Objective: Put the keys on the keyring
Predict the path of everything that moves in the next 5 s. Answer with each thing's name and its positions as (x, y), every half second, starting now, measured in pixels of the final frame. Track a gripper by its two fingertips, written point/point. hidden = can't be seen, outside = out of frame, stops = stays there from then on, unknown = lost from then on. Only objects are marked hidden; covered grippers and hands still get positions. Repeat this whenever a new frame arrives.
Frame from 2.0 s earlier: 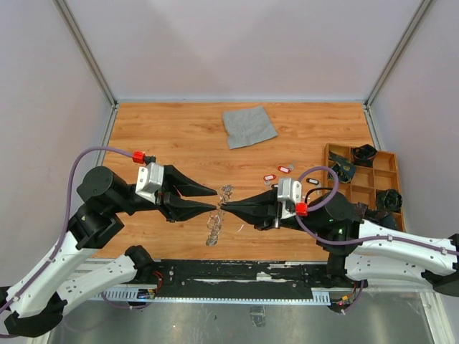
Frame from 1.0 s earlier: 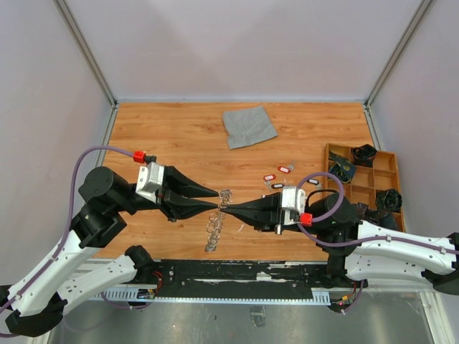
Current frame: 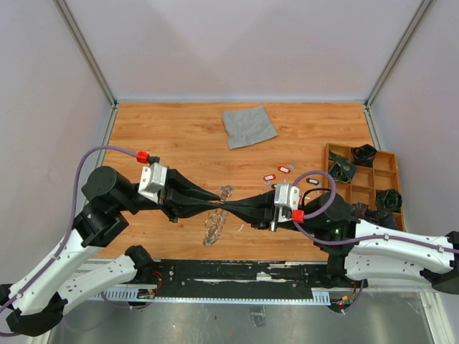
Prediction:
large metal keyring: (217, 216) (220, 217) (223, 218) (225, 219) (224, 219) (223, 220) (223, 219) (232, 218) (234, 223) (244, 228) (265, 224)
robot's left gripper: (221, 198)/(220, 204) (221, 201)/(221, 201) (225, 205)/(225, 205) (224, 205)/(224, 205) (223, 207)/(223, 207) (223, 208)/(223, 208) (223, 206)/(222, 209) (213, 190)/(214, 210) (215, 188)/(217, 206) (215, 178)/(220, 194) (234, 174)/(242, 183)
robot's right gripper: (219, 203)/(219, 203) (220, 205)/(220, 203) (224, 205)/(225, 202) (228, 208)/(229, 202) (224, 209)/(225, 204) (224, 209)/(224, 206) (224, 206)/(224, 206) (234, 207)/(234, 207) (235, 216)/(235, 216) (239, 220)/(239, 220) (270, 213)/(270, 213)

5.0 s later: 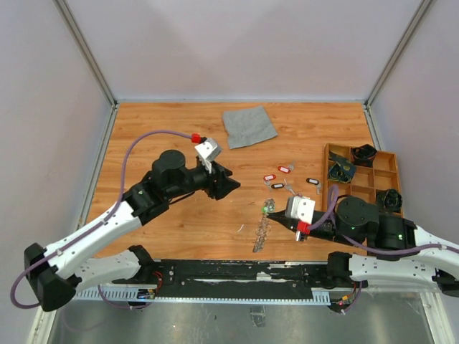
large metal keyring: (264, 225) (287, 206) (307, 198) (315, 217) (313, 221) (314, 224) (316, 226) (312, 228) (310, 229) stops
robot's left gripper: (232, 174)/(240, 184) (240, 180)/(249, 184) (259, 185)/(269, 188) (272, 194)/(280, 195) (268, 201)/(275, 202) (270, 202)/(272, 202) (269, 205)/(269, 205) (266, 195)/(268, 195) (266, 201)/(279, 209) (264, 200)/(272, 207) (262, 201)/(269, 206)
robot's right gripper: (267, 214)/(267, 214) (298, 193)/(298, 192) (323, 188)/(323, 188) (330, 206)/(330, 206) (329, 212)/(329, 212) (327, 214)/(328, 214) (327, 216)/(328, 216) (326, 217)/(327, 217) (323, 219)/(323, 219) (321, 220)/(321, 220) (319, 221)/(320, 220)

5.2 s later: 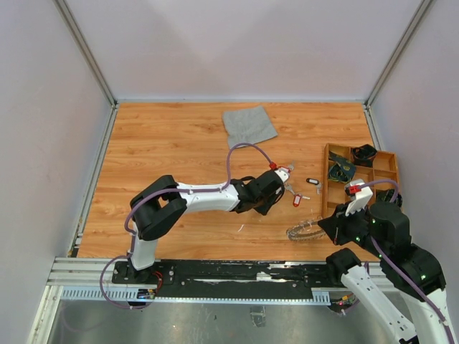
large metal keyring: (306, 230) (307, 231) (305, 231) (301, 232) (292, 224) (282, 217) (267, 205) (248, 203) (244, 209) (242, 205) (242, 204)
key with green tag: hidden hidden hidden (251, 200) (241, 199) (232, 199) (227, 197) (227, 181) (230, 178) (233, 184) (234, 187)
robot's left gripper: (262, 203)/(268, 207) (264, 206)/(265, 206) (263, 200)/(263, 200) (250, 192)/(250, 192) (227, 192)/(227, 192) (224, 195)/(224, 195) (224, 193)/(224, 193) (226, 178)/(226, 178) (228, 167)/(228, 167) (233, 180)/(233, 180) (234, 185)/(234, 185)
robot's right gripper: (319, 221)/(319, 221) (319, 221)/(319, 221) (318, 220)/(318, 220) (314, 222)/(314, 221) (306, 220)/(306, 220) (291, 206)/(291, 206) (274, 193)/(274, 193) (248, 196)/(248, 196) (246, 193)/(246, 193) (243, 197)/(243, 197) (241, 195)/(241, 195)

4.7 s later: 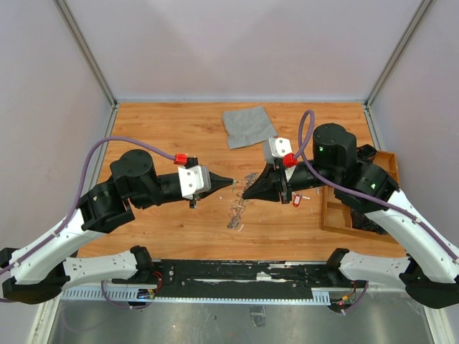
large metal keyring: (242, 201) (242, 206) (242, 211) (240, 196) (241, 197) (242, 198) (241, 197) (238, 191) (236, 187) (238, 189) (240, 198)
robot's left gripper: (233, 182)/(233, 182) (234, 185)/(234, 185) (235, 187)/(235, 187) (234, 188)/(234, 188) (234, 188)/(234, 188) (234, 186)/(234, 186) (233, 182)/(233, 182) (232, 179)/(232, 179) (233, 176)/(233, 178) (222, 170)/(225, 181) (225, 173)/(227, 183)
robot's right gripper: (242, 196)/(242, 196) (242, 194)/(242, 193) (242, 191)/(242, 191) (243, 189)/(243, 188) (244, 187)/(244, 187) (241, 184)/(241, 183) (241, 177)/(241, 177) (240, 173)/(240, 172) (240, 168)/(240, 168) (241, 169)/(241, 169) (241, 182)/(241, 182)

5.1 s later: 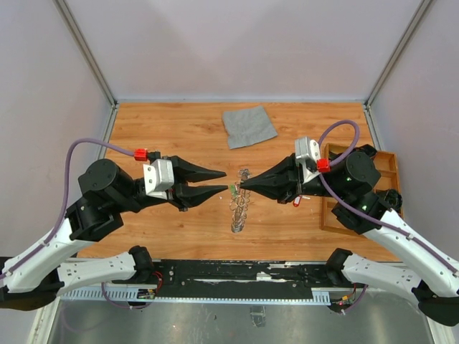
robot's left gripper: (227, 174)/(229, 185) (235, 178)/(237, 188) (239, 185)/(239, 185) (241, 185)/(241, 185) (240, 187)/(240, 187) (240, 188)/(240, 188) (239, 190)/(239, 190) (239, 190)/(239, 190) (233, 178)/(235, 185) (237, 176)/(239, 184) (239, 179)/(241, 187)
robot's right gripper: (241, 183)/(241, 183) (240, 185)/(240, 185) (241, 186)/(241, 185) (249, 190)/(249, 181) (250, 190)/(250, 182) (245, 195)/(245, 186) (242, 192)/(242, 185) (240, 191)/(240, 190) (247, 189)/(247, 188) (248, 184)/(248, 184) (247, 180)/(247, 180)

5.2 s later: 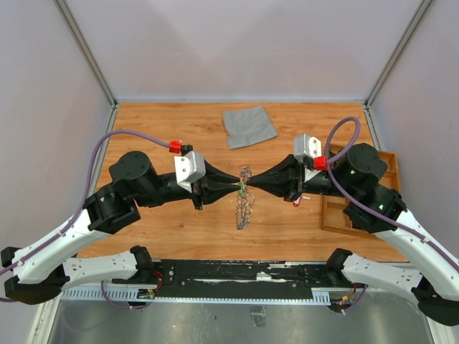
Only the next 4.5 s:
robot's left gripper: (240, 180)/(241, 186) (241, 183)/(241, 183) (242, 183)/(242, 183) (242, 181)/(242, 182) (233, 173)/(236, 181) (239, 176)/(241, 185) (242, 176)/(243, 185) (244, 182)/(244, 182) (244, 184)/(244, 184) (240, 183)/(240, 183)
robot's right gripper: (247, 180)/(247, 180) (247, 179)/(247, 179) (245, 179)/(245, 179) (245, 175)/(245, 174) (247, 175)/(247, 175) (245, 179)/(245, 178) (245, 180)/(245, 180) (245, 180)/(245, 180) (249, 183)/(249, 175) (244, 189)/(245, 181)

